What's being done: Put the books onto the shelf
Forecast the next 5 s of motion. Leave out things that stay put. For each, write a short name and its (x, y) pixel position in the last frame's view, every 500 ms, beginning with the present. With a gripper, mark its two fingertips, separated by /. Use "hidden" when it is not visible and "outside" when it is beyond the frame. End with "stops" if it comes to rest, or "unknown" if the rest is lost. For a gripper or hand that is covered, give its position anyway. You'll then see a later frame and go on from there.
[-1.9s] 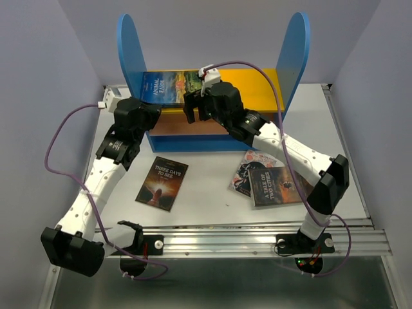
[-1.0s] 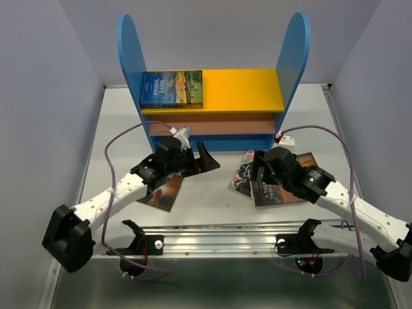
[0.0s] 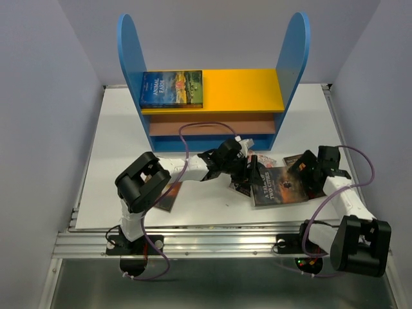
A Tale of Two Cities book: (279, 187) (272, 184) (264, 182) (259, 178) (256, 174) (254, 172) (256, 169) (261, 164) (257, 165) (255, 163) (253, 164)
robot's left gripper: (252, 183)/(264, 184) (244, 173)/(255, 173) (240, 169)/(251, 168) (239, 168)/(249, 167) (236, 164)/(245, 164) (227, 162)/(246, 163) (205, 173)/(224, 168) (221, 182)/(235, 172) (238, 177)/(251, 164) (243, 175)/(256, 162) (247, 168)/(249, 165)
robot's right gripper: (287, 170)/(302, 185) (283, 177)/(293, 186) (274, 181)/(284, 189) (272, 182)/(283, 192) (272, 179)/(275, 181) (271, 176)/(272, 177) (274, 174)/(275, 175) (276, 172)/(276, 173) (269, 172)/(269, 173) (265, 170)/(266, 172) (264, 173)/(265, 175)

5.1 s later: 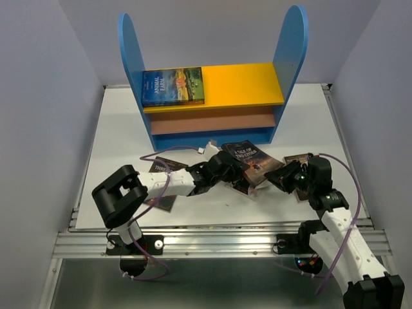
A Tale of Two Cities book: (253, 164) (237, 156) (225, 122) (184, 71) (173, 74) (174, 79) (174, 82) stops
robot's left gripper: (246, 169)/(248, 166) (224, 181)/(228, 180) (229, 127)/(235, 128) (186, 83)/(190, 79) (176, 82)/(178, 77) (178, 89)/(179, 82) (180, 97)/(183, 75) (177, 107)/(188, 87) (167, 107)/(184, 91) (158, 105)/(175, 89) (157, 103)/(173, 87)
robot's right gripper: (264, 173)/(266, 177) (274, 158)/(290, 169) (276, 157)/(294, 167) (272, 156)/(289, 165) (269, 155)/(287, 164) (269, 154)/(286, 162) (264, 150)/(281, 157) (237, 144)/(254, 142) (220, 100)/(242, 95) (212, 95)/(232, 85) (204, 94)/(224, 81)

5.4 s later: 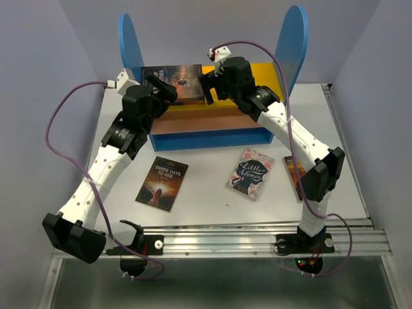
floral Little Women book: (250, 174) (250, 174) (250, 174) (250, 174) (252, 174) (253, 173) (251, 170) (249, 168) (242, 154) (235, 153) (218, 132)
robot's left gripper: (157, 103)/(173, 87) (163, 113)/(180, 100) (203, 160)/(220, 159) (227, 164)/(243, 165) (234, 174)/(242, 175) (236, 174)/(241, 175) (235, 174)/(241, 174) (234, 174)/(249, 175) (233, 168)/(240, 172) (234, 165)/(235, 166) (220, 144)/(223, 144)
robot's right gripper: (205, 91)/(226, 80) (228, 104)/(253, 98) (250, 165)/(272, 166) (259, 174)/(278, 182) (253, 174)/(269, 184) (252, 174)/(263, 182) (256, 175)/(257, 176) (254, 172)/(256, 173) (249, 160)/(251, 161) (245, 157)/(247, 157) (259, 136)/(275, 140)

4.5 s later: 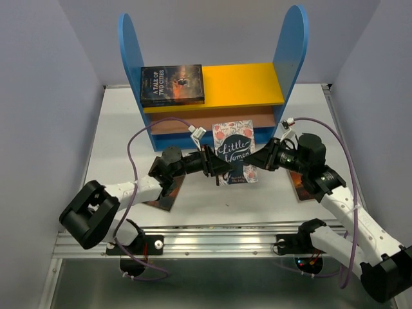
floral Little Women book: (235, 153) (218, 133) (188, 89) (175, 78) (172, 79) (170, 80) stops
robot's left gripper: (234, 165)/(235, 166) (220, 144)/(223, 144) (192, 91)/(194, 87) (188, 90)/(190, 84) (185, 86)/(186, 79) (180, 88)/(182, 69) (181, 92)/(186, 69) (177, 96)/(183, 74) (177, 95)/(183, 73) (176, 103)/(184, 83) (169, 107)/(176, 94)
robot's right gripper: (245, 157)/(247, 157) (259, 136)/(275, 140) (259, 138)/(277, 143) (258, 139)/(275, 143) (255, 140)/(273, 144) (255, 141)/(272, 145) (230, 135)/(246, 133) (207, 109)/(220, 100) (195, 100)/(206, 93) stops

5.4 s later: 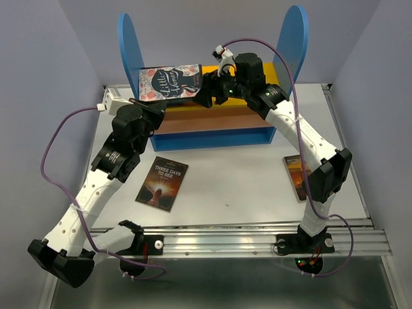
Three Days to See book: (162, 183) (162, 183) (162, 183) (162, 183) (162, 183) (162, 183) (162, 183) (162, 183) (164, 183) (170, 184) (171, 181)
robot's left gripper: (164, 102)/(164, 102) (159, 108)/(159, 108) (155, 105)/(155, 105) (151, 104)/(151, 104) (148, 101)/(148, 101) (147, 99)/(147, 99) (146, 146)/(161, 133) (147, 182)/(161, 167) (141, 185)/(151, 171) (151, 179)/(155, 174) (152, 183)/(156, 178)
robot's right gripper: (192, 100)/(203, 94) (192, 100)/(203, 94) (192, 100)/(202, 94) (193, 100)/(202, 94) (193, 100)/(202, 94) (193, 99)/(202, 93) (209, 120)/(227, 111) (208, 174)/(224, 170) (187, 180)/(202, 180) (178, 177)/(193, 181) (173, 170)/(187, 173)

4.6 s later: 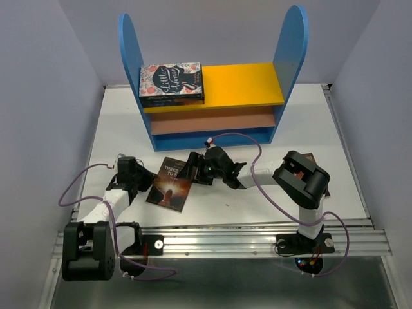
Three Days to See book: (171, 184) (171, 180) (171, 179) (176, 182) (194, 156) (192, 149) (188, 144) (169, 116) (167, 74) (179, 72) (174, 79)
robot's left gripper: (153, 180)/(156, 175) (152, 183)/(156, 178) (153, 181)/(157, 176) (155, 183)/(166, 168) (167, 169)/(177, 161) (176, 164)/(183, 164) (180, 161)/(181, 161) (172, 142)/(172, 143) (180, 79)/(181, 79) (191, 83)/(191, 81) (188, 87)/(188, 85)
robot's right gripper: (177, 176)/(192, 180) (171, 168)/(183, 171) (173, 170)/(178, 171) (184, 175)/(185, 176) (203, 152)/(203, 152) (202, 142)/(202, 142) (197, 134)/(197, 134) (229, 114)/(248, 114) (244, 112)/(266, 114) (249, 111)/(270, 114) (250, 111)/(271, 114)

